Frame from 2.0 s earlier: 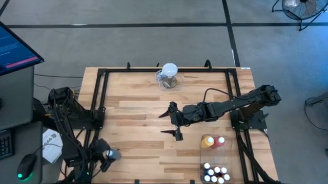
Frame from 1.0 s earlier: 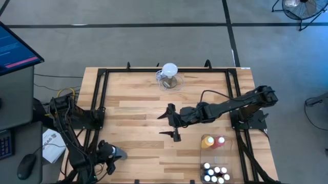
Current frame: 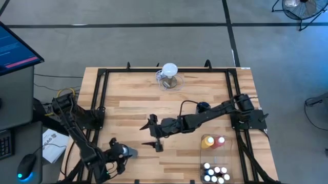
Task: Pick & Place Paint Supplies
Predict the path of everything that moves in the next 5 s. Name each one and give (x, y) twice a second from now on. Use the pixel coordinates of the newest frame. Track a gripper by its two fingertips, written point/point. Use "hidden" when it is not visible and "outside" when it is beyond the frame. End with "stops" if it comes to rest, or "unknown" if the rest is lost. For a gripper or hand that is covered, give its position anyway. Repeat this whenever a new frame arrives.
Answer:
gray paint bottle with white cap: (129, 152) (132, 152) (139, 149) (141, 149) (146, 145) stops
robot's left gripper: (129, 151)/(131, 156) (133, 151)/(134, 155) (141, 148)/(142, 153) (143, 147)/(144, 152) (148, 143)/(149, 148) (149, 143)/(150, 148) (148, 146)/(149, 151) (148, 146)/(149, 150) (150, 145)/(150, 149) stops
robot's right gripper: (142, 143)/(140, 130) (143, 147)/(140, 134) (140, 149)/(138, 136) (141, 151)/(139, 138) (142, 152)/(139, 139) (142, 152)/(139, 140) (141, 156)/(138, 141) (141, 154)/(138, 142) (141, 153)/(138, 141) stops

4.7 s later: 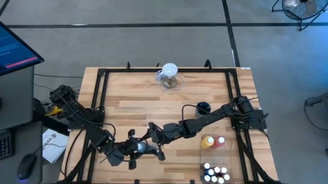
gray paint bottle with white cap: (146, 148) (146, 148) (146, 148) (145, 148) (151, 140) (173, 133) (187, 140) (198, 150) (208, 158) (210, 156) (207, 153)
robot's left gripper: (150, 144)/(151, 149) (151, 143)/(152, 148) (151, 143)/(152, 148) (149, 146)/(149, 156) (142, 149)/(142, 159) (138, 151)/(137, 160) (152, 142)/(151, 150) (173, 136)/(170, 144) (191, 147)/(189, 156) (197, 145)/(195, 153) (204, 145)/(200, 156)
robot's right gripper: (141, 152)/(139, 140) (141, 151)/(139, 140) (141, 148)/(140, 142) (141, 148)/(140, 142) (145, 147)/(144, 142) (165, 136)/(165, 129) (190, 147)/(191, 140) (203, 161)/(205, 154) (206, 160)/(207, 154) (206, 158)/(208, 152) (204, 155)/(206, 149)

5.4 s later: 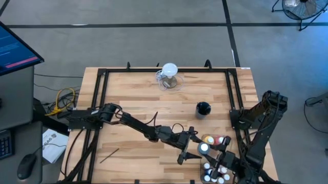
gray paint bottle with white cap: (203, 148) (202, 146) (202, 147) (201, 151) (200, 156) (198, 161) (197, 161) (197, 161) (199, 157) stops
robot's left gripper: (206, 145)/(203, 157) (207, 145)/(204, 155) (206, 148)/(204, 154) (204, 153)/(202, 158) (203, 157)/(200, 162) stops
robot's right gripper: (200, 150)/(203, 144) (198, 148)/(201, 142) (198, 147)/(201, 141) (201, 154)/(205, 142) (203, 160)/(203, 147) (205, 154)/(207, 146) (199, 163)/(202, 154) (199, 166)/(202, 156) (199, 162)/(203, 153) (199, 161)/(203, 152) (198, 158)/(201, 150)

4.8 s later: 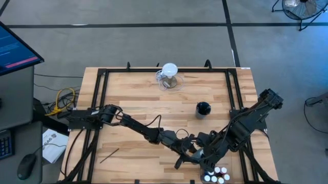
gray paint bottle with white cap: (199, 156) (199, 156) (199, 155) (200, 154) (206, 156) (211, 158) (215, 158) (217, 156) (218, 155) (217, 149) (215, 148)
robot's left gripper: (202, 159)/(200, 164) (202, 160)/(200, 164) (202, 159)/(200, 164) (202, 159)/(200, 164) (203, 155)/(200, 163) (203, 155)/(199, 165) (199, 150)/(194, 162) (190, 144)/(186, 155) (186, 139)/(182, 151) stops
robot's right gripper: (198, 159)/(202, 150) (197, 158)/(200, 150) (198, 156)/(200, 150) (198, 156)/(201, 149) (201, 157)/(204, 150) (207, 163)/(211, 156) (220, 159)/(224, 155) (222, 155)/(226, 153) (219, 157)/(222, 154) (217, 149)/(220, 147) (216, 149)/(219, 146)

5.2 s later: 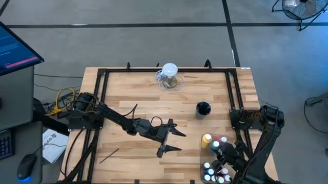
gray paint bottle with white cap: (214, 147) (212, 151) (212, 150) (212, 151) (210, 152) (209, 152) stops
robot's right gripper: (214, 148)/(217, 145) (211, 152)/(214, 149) (210, 152)/(217, 147) (212, 153)/(216, 150) (212, 156)/(216, 152) (210, 156)/(213, 153) (208, 158)/(215, 152) (211, 161)/(219, 154) (216, 159)/(216, 158) (213, 156)/(213, 156) (210, 153)/(210, 153)

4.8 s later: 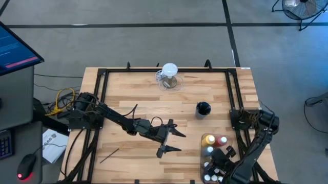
robot's left gripper: (185, 139)/(182, 150) (185, 139)/(182, 150) (185, 139)/(182, 150) (185, 139)/(182, 150) (184, 140)/(181, 151) (158, 135)/(157, 146) (136, 151)/(136, 160) (120, 150)/(122, 154) (118, 146)/(120, 150) (117, 144)/(118, 147) (120, 141)/(120, 141)
robot's right gripper: (211, 155)/(211, 154) (209, 153)/(209, 153) (211, 153)/(211, 153) (211, 154)/(211, 154) (200, 150)/(200, 150) (187, 138)/(187, 138) (167, 150)/(167, 150) (161, 143)/(161, 143) (161, 144)/(161, 144) stops

